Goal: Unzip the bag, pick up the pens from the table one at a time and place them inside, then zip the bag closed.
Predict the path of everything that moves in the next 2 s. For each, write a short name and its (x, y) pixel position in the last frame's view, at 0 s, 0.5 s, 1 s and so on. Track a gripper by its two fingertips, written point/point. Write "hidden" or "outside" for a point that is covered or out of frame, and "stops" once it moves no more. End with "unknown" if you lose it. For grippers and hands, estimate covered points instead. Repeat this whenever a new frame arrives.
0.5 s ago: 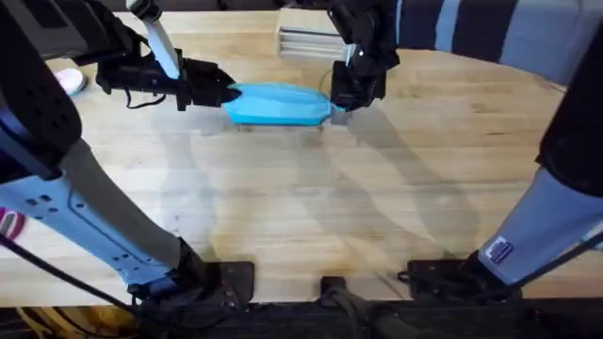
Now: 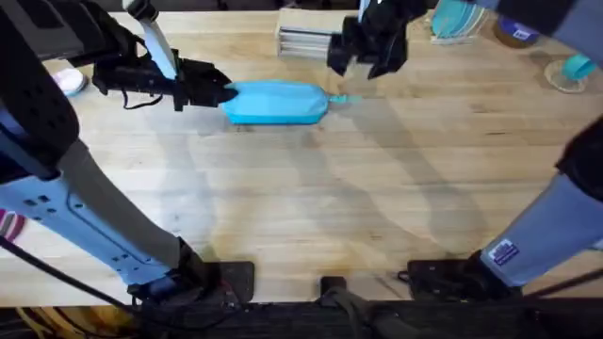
robot's left gripper: (236, 87)/(236, 87) (235, 87)/(235, 87) (228, 73)/(237, 102) (213, 67)/(224, 101) (136, 8)/(179, 53)
robot's right gripper: (346, 69)/(371, 72) (346, 19)/(399, 29) (336, 24)/(390, 29) (379, 8)/outside (441, 16)/outside

